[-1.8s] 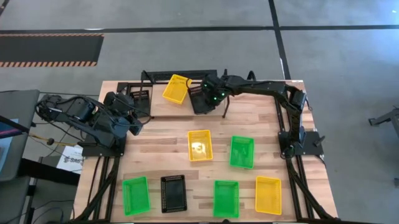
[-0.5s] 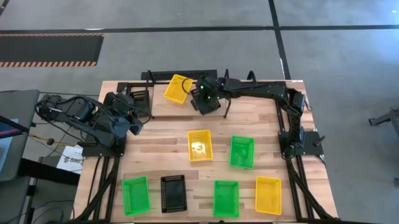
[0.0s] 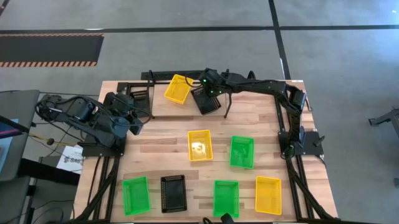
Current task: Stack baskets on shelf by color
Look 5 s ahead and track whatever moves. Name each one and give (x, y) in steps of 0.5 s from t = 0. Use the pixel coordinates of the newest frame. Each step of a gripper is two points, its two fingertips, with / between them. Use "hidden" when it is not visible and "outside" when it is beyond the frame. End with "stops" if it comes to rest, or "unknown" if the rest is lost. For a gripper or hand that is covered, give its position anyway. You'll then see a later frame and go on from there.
robot's right gripper: (203, 93)/(203, 93) (193, 103)/(193, 103) (192, 120)/(192, 120) (203, 119)/(203, 119) (202, 123)/(202, 123) (197, 109)/(197, 109) (198, 106)/(198, 106) (204, 99)/(204, 99) (201, 102)/(201, 102) (193, 102)/(193, 102) (204, 101)/(204, 101)

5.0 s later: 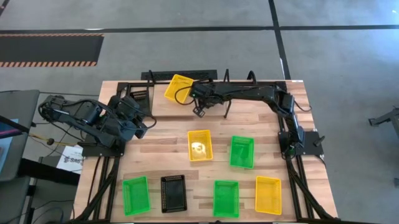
robot's left gripper: (140, 110)/(145, 115) (140, 110)/(145, 115) (140, 110)/(145, 115) (140, 110)/(145, 115) (140, 110)/(145, 115) (140, 110)/(145, 115) (143, 106)/(148, 111) (168, 103)/(168, 103) (179, 102)/(179, 102) (173, 93)/(173, 93) (174, 96)/(174, 96)
robot's right gripper: (204, 101)/(204, 101) (202, 103)/(202, 103) (194, 103)/(194, 103) (204, 105)/(204, 105) (197, 101)/(197, 101) (196, 101)/(196, 101) (211, 100)/(211, 100) (239, 100)/(239, 100) (247, 122)/(247, 122) (246, 119)/(246, 119) (246, 117)/(246, 117)

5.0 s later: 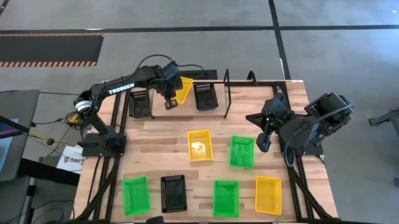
yellow plastic basket: (179, 89) (179, 89) (180, 89) (182, 86) (182, 86) (181, 86) (181, 88) (180, 93) (181, 98) stops
robot's left gripper: (174, 95)/(174, 96) (173, 97)/(173, 101) (171, 99)/(170, 103) (174, 95)/(173, 99) (175, 92)/(175, 98) (175, 92)/(175, 98) (175, 96)/(174, 100) (182, 106)/(182, 106) (181, 111)/(181, 111) (182, 112)/(182, 112) (183, 108)/(183, 113)

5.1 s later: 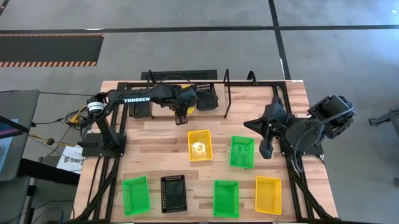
robot's left gripper: (183, 106)/(183, 111) (186, 123)/(187, 129) (193, 129)/(195, 134) (186, 129)/(188, 135) (191, 132)/(193, 137) (190, 140)/(191, 145) (187, 140)/(192, 144) (178, 146)/(183, 148) (192, 146)/(197, 149) (192, 143)/(197, 144) (192, 150)/(198, 152)

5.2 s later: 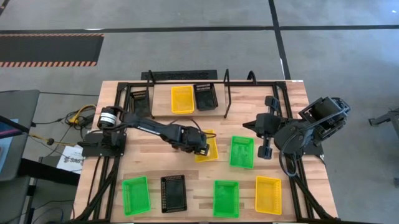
yellow plastic basket: (205, 146) (198, 132) (191, 119) (185, 103) (182, 94) stops
robot's left gripper: (194, 149)/(199, 151) (193, 150)/(193, 150) (181, 116)/(181, 116) (172, 101)/(172, 101) (173, 95)/(173, 95) stops
robot's right gripper: (243, 125)/(244, 124) (244, 125)/(244, 124) (244, 125)/(244, 124) (243, 118)/(243, 118) (242, 115)/(242, 115) (242, 116)/(242, 115) stops

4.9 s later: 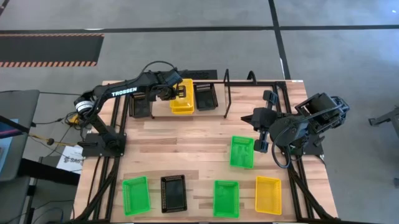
yellow plastic basket: (181, 95) (184, 97) (186, 100) (187, 101) (188, 101) (188, 101) (188, 101) (188, 101) (188, 99) stops
robot's left gripper: (173, 97)/(173, 97) (174, 98)/(174, 98) (177, 103)/(177, 103) (180, 97)/(181, 97) (172, 98)/(177, 99) (159, 90)/(163, 92) (148, 111)/(151, 114) (137, 119)/(139, 120) stops
robot's right gripper: (242, 119)/(242, 118) (242, 119)/(242, 119) (242, 121)/(242, 120) (242, 120)/(242, 120) (242, 121)/(242, 120) (238, 115)/(238, 115) (207, 117)/(207, 117) (184, 131)/(184, 131) (186, 127)/(187, 127) (188, 116)/(188, 116) (190, 112)/(190, 112)

